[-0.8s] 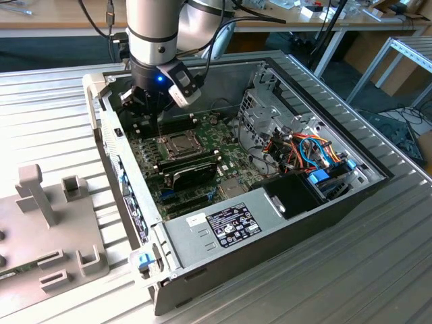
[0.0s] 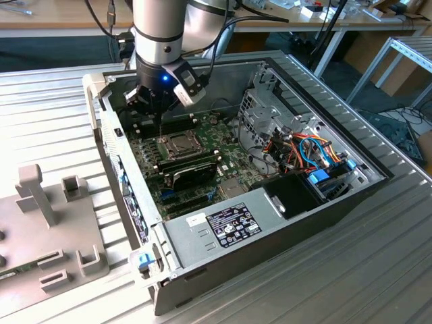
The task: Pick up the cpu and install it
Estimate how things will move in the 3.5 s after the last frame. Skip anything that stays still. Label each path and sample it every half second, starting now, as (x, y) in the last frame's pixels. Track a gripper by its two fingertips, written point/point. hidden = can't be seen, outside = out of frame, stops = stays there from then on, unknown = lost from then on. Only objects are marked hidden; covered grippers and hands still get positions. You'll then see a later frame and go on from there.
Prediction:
metal CPU socket lever: (161, 125) (169, 126) stops
gripper: (156, 122)/(156, 122) (161, 121)/(161, 121) (166, 120)/(166, 120) (166, 118)/(166, 118) (166, 120)/(166, 120) (167, 124)/(166, 124) (168, 122)/(167, 122) (168, 120)/(167, 120)

